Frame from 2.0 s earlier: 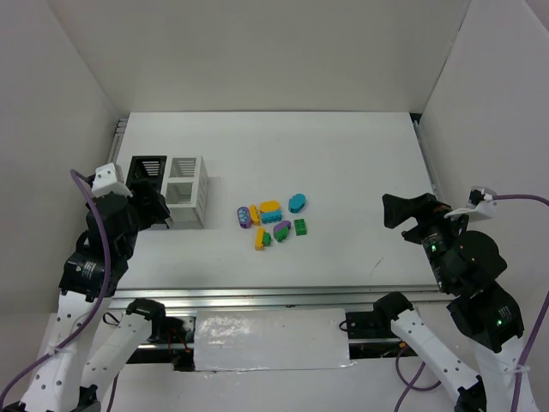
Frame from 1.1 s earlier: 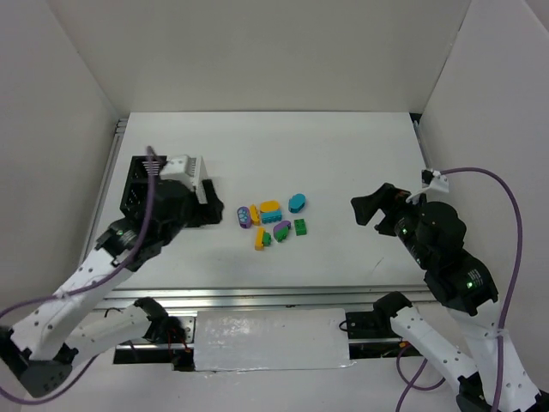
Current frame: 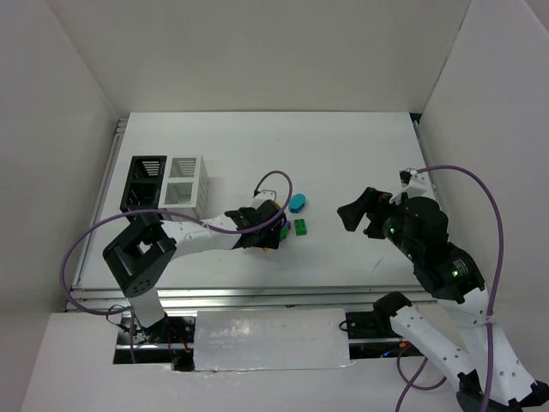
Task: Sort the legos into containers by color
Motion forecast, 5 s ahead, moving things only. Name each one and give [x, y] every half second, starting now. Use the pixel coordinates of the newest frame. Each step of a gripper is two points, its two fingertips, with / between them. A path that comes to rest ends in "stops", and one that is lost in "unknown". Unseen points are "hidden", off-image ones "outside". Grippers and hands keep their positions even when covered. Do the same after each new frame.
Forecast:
long yellow brick: [265, 239] [266, 240] [265, 240] [259, 244] [258, 238] [266, 243] hidden [268, 248] [276, 246] [290, 246] [281, 256]
small green square brick: hidden hidden hidden hidden hidden [272, 248] [276, 255] [275, 253] [283, 243] [298, 248] [291, 256]
robot's left gripper: [249, 237]/[273, 240] [250, 237]/[275, 240] [250, 238]/[271, 241] [245, 241]/[266, 245] [251, 239]/[270, 248] [266, 241]/[279, 258] [269, 244]/[281, 262] [265, 242]/[278, 261] [260, 229]/[279, 250] [273, 247]/[279, 274] [281, 250]/[283, 275]
robot's right gripper: [338, 206]/[366, 211] [338, 208]/[365, 213] [337, 209]/[365, 214] [335, 210]/[362, 214] [309, 219]/[332, 221] [278, 232]/[297, 235] [266, 246]/[281, 248] [264, 248]/[273, 249] [278, 239]/[285, 237] [291, 246]/[293, 236] [285, 257]/[283, 245]

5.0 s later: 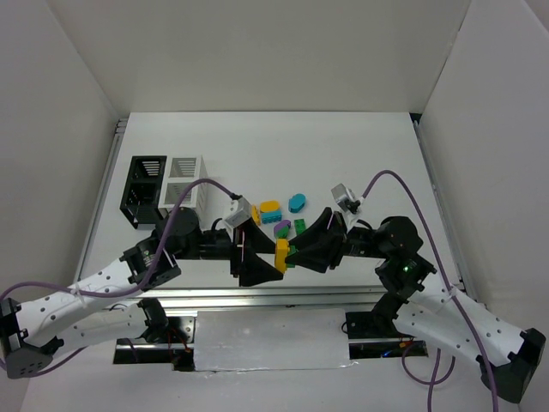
long yellow brick: [281, 256] [281, 251] [282, 247] [283, 247] [282, 249] [282, 247] hidden hidden hidden hidden [186, 172]
small green square brick: [291, 256] [290, 252] [293, 248] [293, 249] [293, 250] [294, 246] [306, 225] [318, 204] [318, 206] [316, 207] [315, 209]
robot's left gripper: [281, 250]/[283, 275] [283, 255]/[284, 268] [284, 251]/[286, 263] [285, 252]/[286, 265] [285, 254]/[285, 267] [283, 251]/[284, 264] [259, 224]/[264, 235] [169, 165]/[182, 159] [172, 167]/[184, 161] [179, 167]/[190, 161] [178, 175]/[195, 164]
robot's right gripper: [285, 256]/[283, 245] [283, 254]/[281, 242] [285, 255]/[284, 245] [288, 257]/[287, 243] [287, 258]/[286, 242] [290, 252]/[290, 241] [304, 229]/[307, 220] [311, 208]/[318, 204] [311, 209]/[319, 206] [310, 210]/[317, 207] [308, 212]/[315, 209]

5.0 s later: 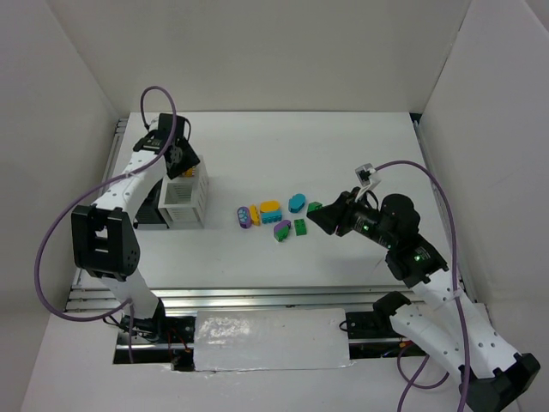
small green square brick: [315, 209] [308, 217] [299, 231] [299, 243] [299, 246] [299, 245] [272, 203] hidden hidden hidden hidden
robot's left gripper: [179, 173]/[194, 164] [172, 171]/[195, 155] [239, 178]/[257, 182] [285, 219]/[291, 239] [298, 230]/[303, 247] [300, 234]/[303, 243] [282, 205]/[290, 212] [152, 159]/[164, 152] [155, 188]/[166, 180] [164, 185]/[175, 178] [156, 189]/[182, 171]
robot's right gripper: [308, 212]/[315, 209] [303, 215]/[310, 212] [294, 229]/[296, 224] [297, 252]/[294, 244] [297, 252]/[294, 244] [296, 251]/[294, 241] [294, 251]/[297, 231] [293, 240]/[302, 224] [293, 235]/[306, 222] [292, 235]/[306, 222] [292, 229]/[308, 221]

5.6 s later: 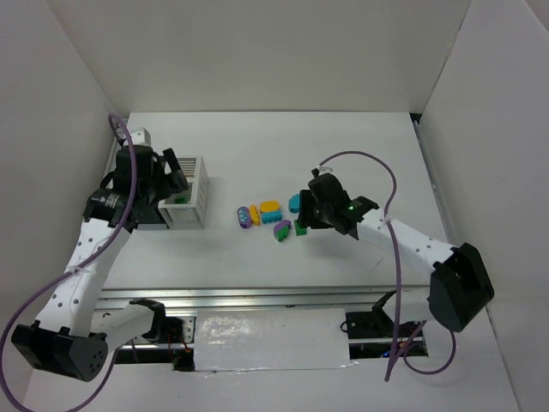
green rectangular brick: [300, 227] [300, 227] [301, 227] [270, 220] [269, 235] [269, 234] [271, 226] [242, 189] hidden hidden [183, 200]
robot's left gripper: [153, 190]/[184, 179] [162, 209]/[193, 203] [164, 207]/[194, 203] [227, 203]/[242, 208] [262, 217]/[267, 229] [268, 221]/[269, 227] [266, 213]/[269, 218] [199, 168]/[211, 165] [151, 179]/[162, 171] [160, 181]/[170, 174] [157, 186]/[179, 171]
robot's right gripper: [299, 220]/[315, 220] [296, 229]/[312, 227] [297, 228]/[307, 227] [269, 223]/[275, 219] [267, 240]/[266, 235] [267, 239]/[266, 234] [267, 238]/[266, 224] [269, 239]/[279, 227] [275, 240]/[287, 227] stops

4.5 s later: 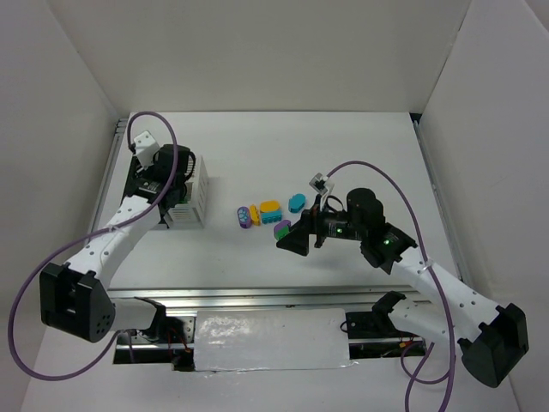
purple curved brick: [281, 227] [281, 227] [281, 227] hidden hidden hidden [292, 223] [290, 225] [288, 226] [287, 231] [292, 244]
green rounded brick: [282, 234] [282, 234] [282, 234] [282, 234] hidden hidden [292, 231] [292, 233] [290, 233] [289, 238] [294, 255]
robot's left gripper: [160, 181]/[170, 174] [157, 186]/[179, 171] [226, 188]/[256, 190] [267, 215]/[288, 230] [273, 222]/[291, 237] [277, 229]/[287, 237] [283, 226]/[291, 239] [287, 227]/[294, 243] [286, 227]/[293, 243] [279, 219]/[293, 247] [284, 229]/[286, 263]
robot's right gripper: [277, 241]/[289, 228] [277, 240]/[290, 227] [311, 207]/[335, 207] [321, 208]/[346, 208] [321, 210]/[346, 208] [321, 211]/[346, 209] [323, 205]/[344, 212] [290, 217]/[305, 224] [289, 222]/[296, 225] [284, 228]/[289, 226] [298, 242]/[297, 232]

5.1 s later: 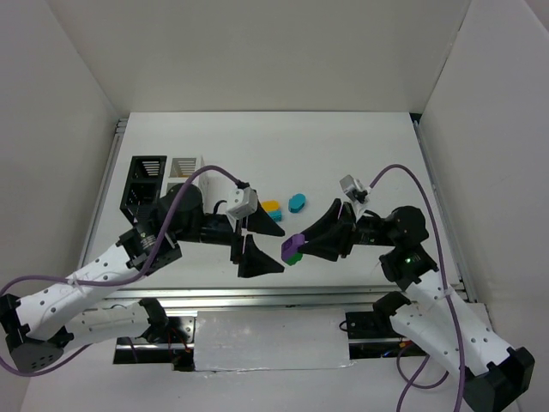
purple curved brick: [293, 246] [294, 249] [294, 250] [294, 251] [291, 248] [289, 239] [274, 216] [232, 182] [154, 182] [146, 183] [143, 194]
green rounded brick: [294, 257] [295, 260] [294, 263] [293, 265] [289, 261] [290, 253] [292, 242] [300, 232] stops
robot's left gripper: [284, 234]/[284, 268] [294, 251]/[294, 266] [294, 248]/[294, 270] [293, 250]/[294, 262] [290, 246]/[289, 260] [290, 241]/[291, 253] [273, 215]/[277, 226] [221, 174]/[232, 177] [144, 180]/[155, 173] [136, 184]/[146, 175] [131, 194]/[139, 183]
robot's right gripper: [298, 246]/[296, 236] [299, 252]/[296, 241] [296, 253]/[294, 242] [297, 255]/[295, 243] [297, 262]/[291, 236] [290, 257]/[287, 245] [289, 245]/[289, 235] [295, 234]/[298, 225] stops

